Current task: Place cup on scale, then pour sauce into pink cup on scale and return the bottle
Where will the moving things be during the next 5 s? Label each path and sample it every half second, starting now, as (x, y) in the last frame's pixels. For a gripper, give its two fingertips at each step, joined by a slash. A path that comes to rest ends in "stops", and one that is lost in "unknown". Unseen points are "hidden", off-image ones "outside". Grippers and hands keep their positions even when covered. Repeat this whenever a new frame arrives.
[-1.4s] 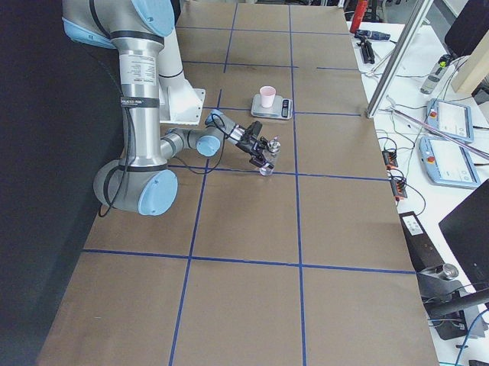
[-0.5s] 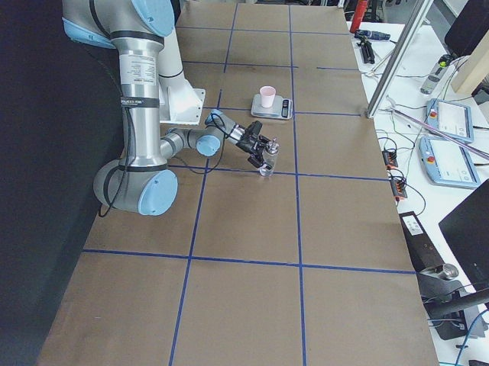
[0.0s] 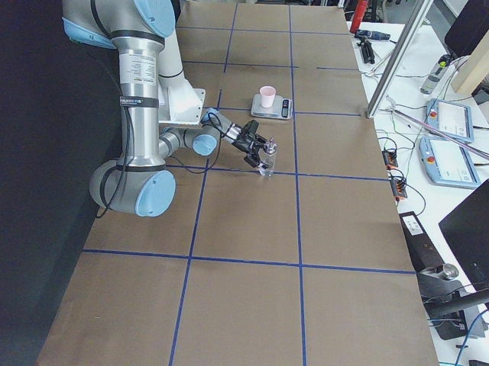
robot's left gripper: outside outside outside outside outside outside outside outside outside outside/(270, 0) outside/(270, 0)
robot's right gripper: (272, 153)/(267, 167) (259, 151)/(254, 165) (245, 141)/(240, 155) (242, 121)/(237, 132) (251, 117)/(249, 126) (272, 125)/(275, 134) (291, 151)/(300, 168) (285, 185)/(296, 208) (268, 212)/(275, 237) (275, 234)/(281, 260) (276, 240)/(281, 266)

